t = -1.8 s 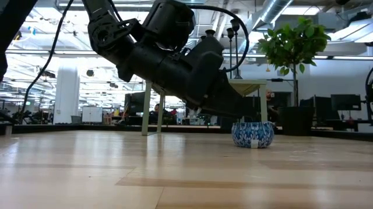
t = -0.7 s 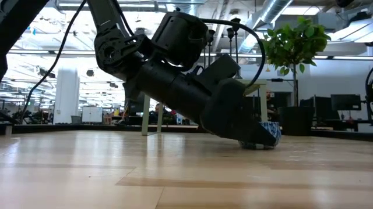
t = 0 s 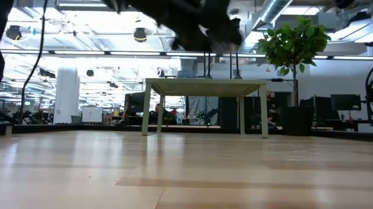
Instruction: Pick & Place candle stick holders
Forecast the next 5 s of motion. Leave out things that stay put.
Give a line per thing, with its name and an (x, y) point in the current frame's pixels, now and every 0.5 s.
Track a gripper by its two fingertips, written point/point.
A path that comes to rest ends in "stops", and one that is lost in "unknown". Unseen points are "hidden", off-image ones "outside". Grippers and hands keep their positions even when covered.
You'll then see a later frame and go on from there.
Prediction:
blue and white patterned candle holder: (223, 41) (180, 44) (156, 53) (160, 69) (162, 73) (162, 73) (162, 74) stops
robot's left gripper: (222, 31)/(240, 15) (165, 22)/(182, 17) (154, 52)/(168, 46) (160, 67)/(172, 61) (162, 72)/(174, 67) (162, 72)/(175, 67) (162, 72)/(175, 67) (164, 70)/(177, 65) (165, 68)/(177, 64) (162, 57)/(174, 51) (152, 35)/(163, 26)

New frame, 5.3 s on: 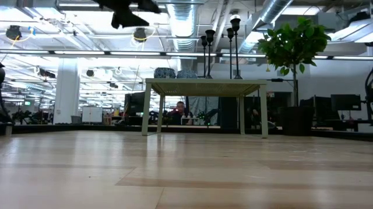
robot's left gripper: (145, 21)/(154, 8) outside outside (118, 2)/outside (122, 28)/(116, 4) (122, 53)/(117, 32) (118, 74)/(113, 55) (116, 88)/(112, 69) (106, 51)/(89, 25) (111, 76)/(112, 57) (106, 62)/(100, 43)
robot's right gripper: outside outside outside outside outside outside outside (324, 1)/(308, 23) (310, 20)/(303, 37) stops

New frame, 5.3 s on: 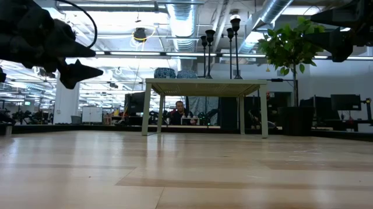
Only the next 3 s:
robot's left gripper: (105, 72)/(96, 53) (106, 75)/(97, 56) (106, 84)/(99, 67) (106, 79)/(98, 61) (106, 69)/(97, 50) stops

